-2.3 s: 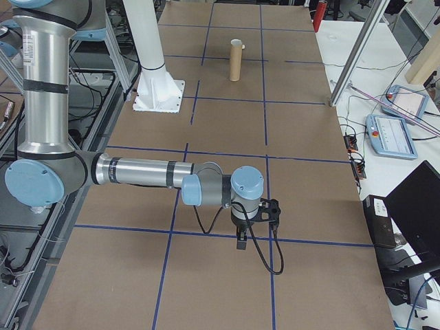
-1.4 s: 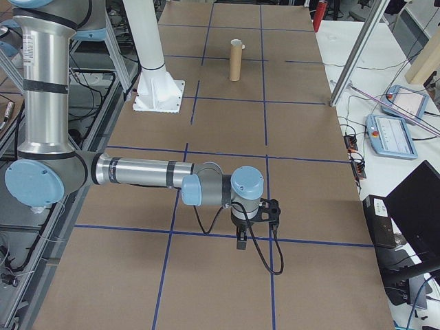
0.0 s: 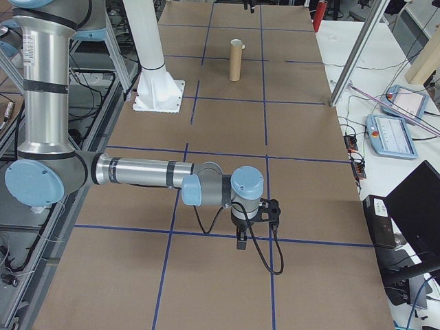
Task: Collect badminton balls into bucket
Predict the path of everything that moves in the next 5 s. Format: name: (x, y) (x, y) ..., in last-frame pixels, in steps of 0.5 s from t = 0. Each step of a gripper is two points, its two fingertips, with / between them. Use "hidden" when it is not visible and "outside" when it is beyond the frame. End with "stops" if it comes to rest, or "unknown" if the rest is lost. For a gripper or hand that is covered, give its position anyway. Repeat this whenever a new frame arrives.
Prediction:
left gripper: (245, 10)/(252, 13) (243, 13)/(250, 16) (237, 16)/(245, 17) (230, 19)/(239, 19) (229, 24)/(239, 22) (228, 29)/(239, 26) (228, 34)/(239, 30) (229, 38)/(240, 34) (231, 42)/(241, 38) stops

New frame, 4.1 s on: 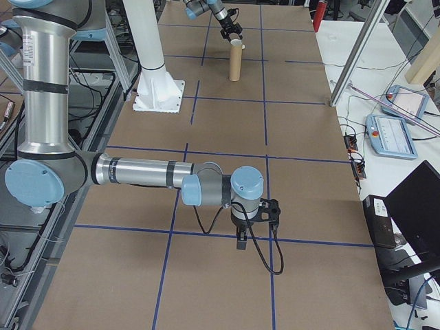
white badminton shuttlecock: (239, 45) (239, 44) (238, 44) (238, 43) (240, 36) (242, 28) (246, 21) (256, 12) (252, 17) (246, 23) (245, 26)
left gripper: (231, 43)/(241, 39) (232, 41)/(240, 38) (233, 39)/(239, 38) (234, 38)/(238, 38) (238, 31)/(241, 31) (241, 24)/(243, 24) (246, 17)/(248, 17) (257, 9)/(259, 9) (253, 14)/(255, 14) (246, 21)/(247, 22) (244, 25)/(245, 25)

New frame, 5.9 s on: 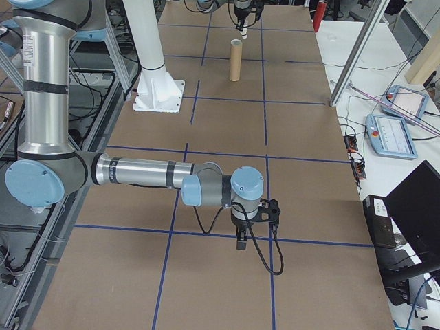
white badminton shuttlecock: (243, 30) (241, 31) (239, 33) (238, 38) (237, 42) stops
left gripper: (241, 30)/(241, 31) (238, 30)/(238, 31) (235, 31)/(236, 32) (233, 32)/(235, 35) (231, 34)/(234, 37) (235, 31)/(238, 34) (244, 25)/(246, 27) (265, 11)/(267, 13) outside outside outside

